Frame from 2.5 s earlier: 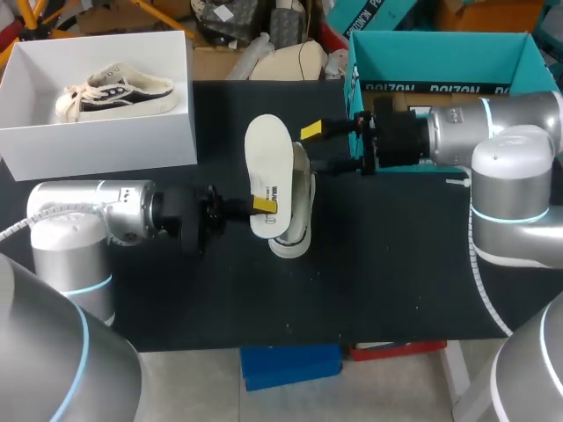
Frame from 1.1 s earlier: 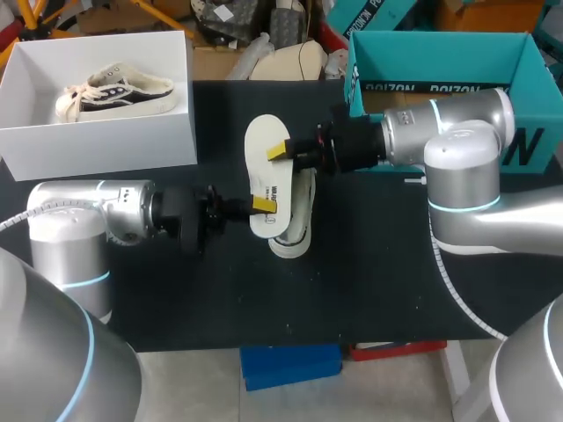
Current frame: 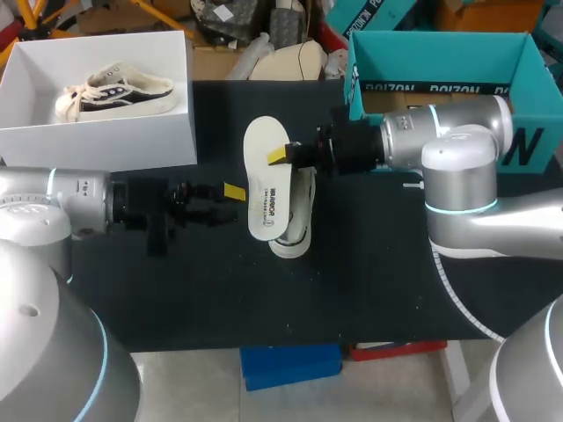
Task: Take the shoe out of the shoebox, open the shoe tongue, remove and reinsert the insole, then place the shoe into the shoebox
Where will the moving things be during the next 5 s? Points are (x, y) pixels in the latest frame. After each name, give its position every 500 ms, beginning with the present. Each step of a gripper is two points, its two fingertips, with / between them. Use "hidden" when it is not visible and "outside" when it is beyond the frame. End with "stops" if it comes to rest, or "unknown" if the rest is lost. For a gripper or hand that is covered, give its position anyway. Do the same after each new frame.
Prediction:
robot's left gripper: (245, 198)/(239, 215) (264, 160)/(242, 179) (297, 137)/(264, 156) (299, 142)/(258, 162) (304, 155)/(256, 176) (293, 182)/(239, 192) (298, 193)/(246, 195) (301, 186)/(249, 186) (292, 146)/(242, 148) (284, 117)/(236, 119) (282, 107)/(235, 110)

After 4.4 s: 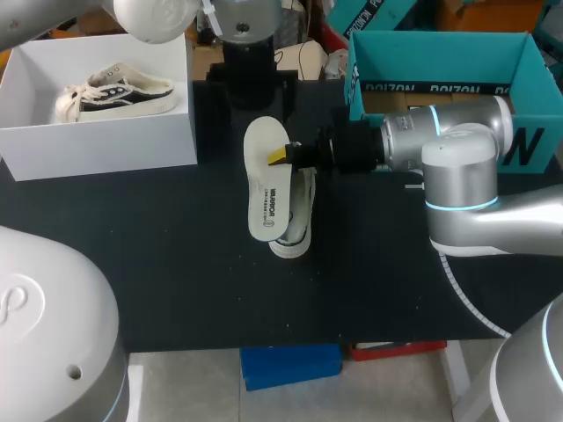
robot's left gripper: (285, 121)/(236, 123) (282, 108)/(235, 110) (284, 108)/(237, 112) (288, 141)/(238, 145) (291, 179)/(238, 181) (295, 197)/(241, 201) (291, 183)/(239, 195) (263, 191)/(221, 212) (260, 187)/(224, 212) (231, 194)/(210, 218) (228, 200)/(212, 224)

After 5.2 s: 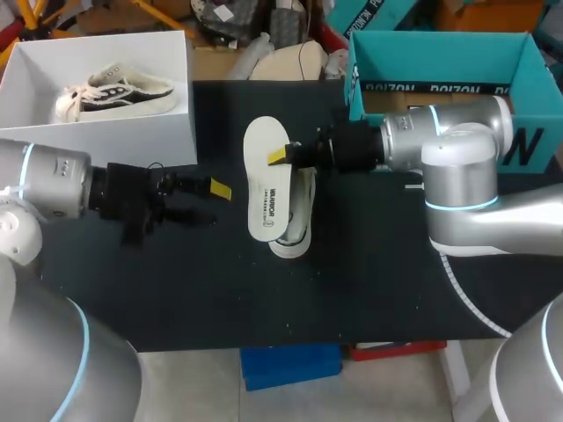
white insole: (267, 177) (267, 177) (267, 177) (267, 177) (267, 177) (271, 185) (246, 218) (236, 233) (225, 248) (226, 254) (236, 253)
robot's left gripper: (230, 197)/(218, 219) (233, 198)/(235, 214) (248, 183)/(249, 200) (262, 183)/(263, 190) (271, 178)/(272, 183) (275, 185)/(275, 186) (252, 218)/(251, 219) (234, 229)/(232, 231) (231, 250)/(229, 253) (229, 257)/(228, 259) (238, 260)/(236, 262)
robot's right gripper: (266, 162)/(267, 163) (266, 162)/(267, 163) (266, 162)/(267, 163) (266, 162)/(267, 163) (266, 162)/(267, 163) (270, 156)/(273, 164) (293, 157)/(310, 178) (310, 156)/(329, 177) (321, 168)/(344, 187) (353, 203)/(379, 216) (371, 204)/(398, 216)

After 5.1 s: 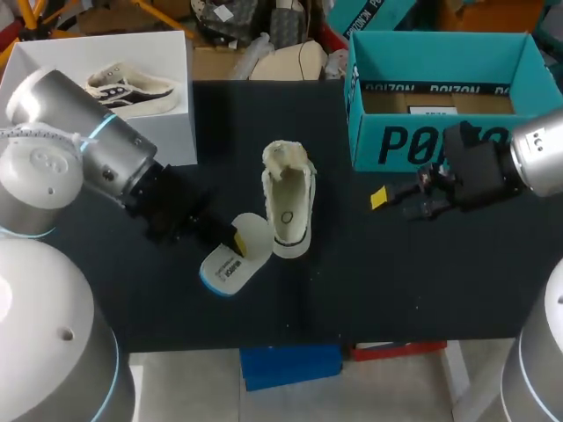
white insole: (238, 253) (260, 239) (276, 227) (278, 224) (280, 222) (281, 221) (285, 214) (288, 205) stops
robot's left gripper: (243, 257)/(241, 259) (265, 241)/(263, 243) (280, 231)/(278, 233) (286, 221)/(284, 223) (294, 216)/(276, 234) (280, 228)/(266, 242) (272, 235)/(270, 237) (279, 220)/(277, 222) (285, 216)/(283, 218) (288, 228)/(284, 230) (297, 201)/(270, 216)

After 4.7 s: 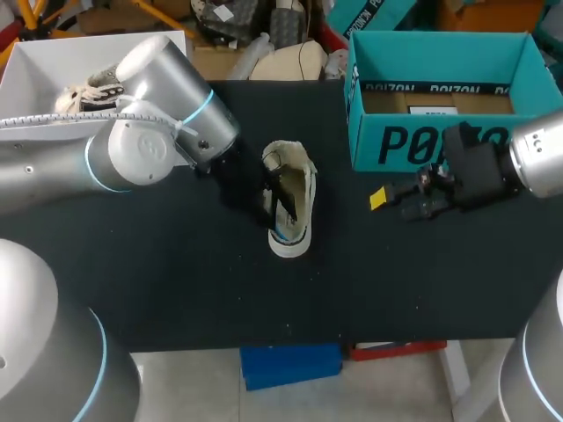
robot's left gripper: (296, 221)/(281, 229) (290, 210)/(273, 216) (278, 222)/(278, 222) (280, 233)/(280, 233) (282, 236)/(282, 236) (287, 239)/(287, 239) (295, 187)/(295, 187) (282, 134)/(282, 134) (296, 126)/(296, 126) (306, 131)/(306, 131) (306, 149)/(306, 149)

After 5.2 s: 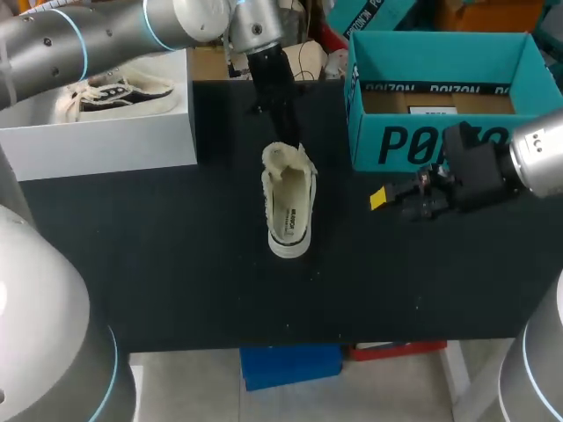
robot's left gripper: (298, 149)/(298, 149) (295, 174)/(295, 174) (292, 151)/(292, 151) (280, 170)/(280, 170) (278, 174)/(278, 174) (244, 167)/(237, 178) (220, 158)/(208, 198) (199, 166)/(188, 204) (194, 167)/(183, 205) stops
robot's right gripper: (372, 204)/(399, 217) (372, 204)/(399, 217) (372, 204)/(399, 217) (372, 204)/(399, 217) (372, 204)/(399, 217) (372, 204)/(399, 217) (372, 204)/(399, 217) (372, 204)/(399, 217) (373, 204)/(399, 216) (352, 182)/(391, 191) (322, 175)/(364, 177)

